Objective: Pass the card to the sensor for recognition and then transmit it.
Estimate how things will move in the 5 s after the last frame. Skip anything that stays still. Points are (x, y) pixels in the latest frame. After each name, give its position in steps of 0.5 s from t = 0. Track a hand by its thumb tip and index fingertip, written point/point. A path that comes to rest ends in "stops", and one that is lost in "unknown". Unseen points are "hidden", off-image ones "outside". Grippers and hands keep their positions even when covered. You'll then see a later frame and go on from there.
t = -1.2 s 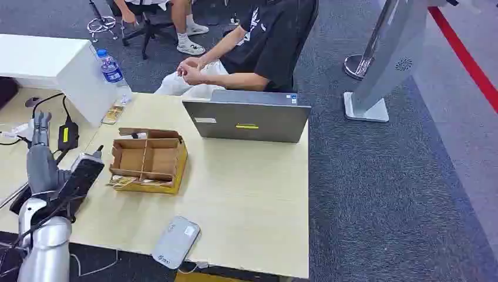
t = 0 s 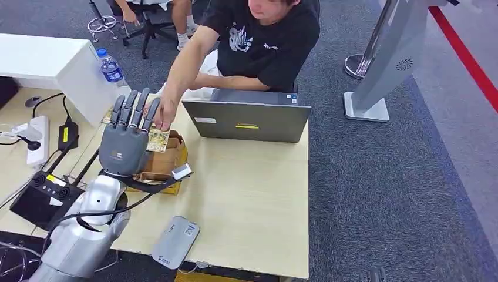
small yellow printed card: (158, 140) (162, 135) (182, 195) (170, 230) (170, 221) (173, 206) (168, 181) (146, 144) (154, 131) (181, 103) (178, 114)
grey robot hand: (146, 132)/(156, 100) (155, 137)/(162, 125) (180, 201)/(183, 191) (169, 235)/(173, 225) (170, 225)/(173, 216) (173, 210)/(175, 202) (167, 186)/(168, 178) (145, 149)/(144, 142) (148, 151)/(141, 134) (164, 171)/(147, 127) (166, 191)/(166, 151)
human hand on the left: (164, 129)/(156, 127) (163, 120)/(156, 118) outside outside outside outside (164, 95)/(157, 98) (159, 127)/(148, 134) (158, 124)/(151, 126) (175, 100)/(170, 103) (176, 99)/(168, 104)

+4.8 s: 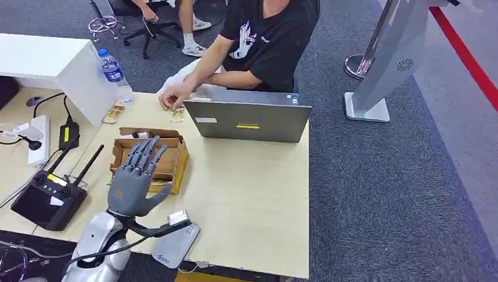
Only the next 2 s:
grey robot hand: (170, 186)/(165, 146) (163, 197)/(167, 157) (160, 199)/(167, 159) (158, 197)/(163, 164) (155, 191)/(157, 180)
human hand on the left: (174, 107)/(167, 109) (178, 89)/(169, 98) stops

